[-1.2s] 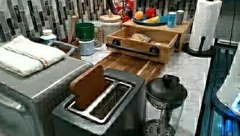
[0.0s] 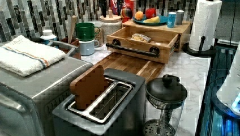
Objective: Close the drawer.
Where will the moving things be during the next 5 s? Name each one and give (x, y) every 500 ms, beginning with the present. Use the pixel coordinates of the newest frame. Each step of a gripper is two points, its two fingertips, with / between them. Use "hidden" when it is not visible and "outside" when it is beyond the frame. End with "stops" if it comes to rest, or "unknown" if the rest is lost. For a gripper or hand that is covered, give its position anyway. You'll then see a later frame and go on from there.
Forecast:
wooden drawer with black handle: (142, 45) (142, 45) (142, 45) (142, 45) (142, 45) (142, 45) (143, 44) (146, 41) (148, 39) (150, 38) (151, 37)
black robot gripper: (104, 15)/(120, 14) (106, 28)/(115, 26) (108, 41)/(110, 40) (114, 54)/(116, 54) (123, 63)/(125, 62) (127, 63)/(129, 63) (130, 60)/(132, 59) (134, 55)/(136, 55) (137, 51)/(139, 51) (140, 48)/(141, 47) (143, 44)/(144, 44)

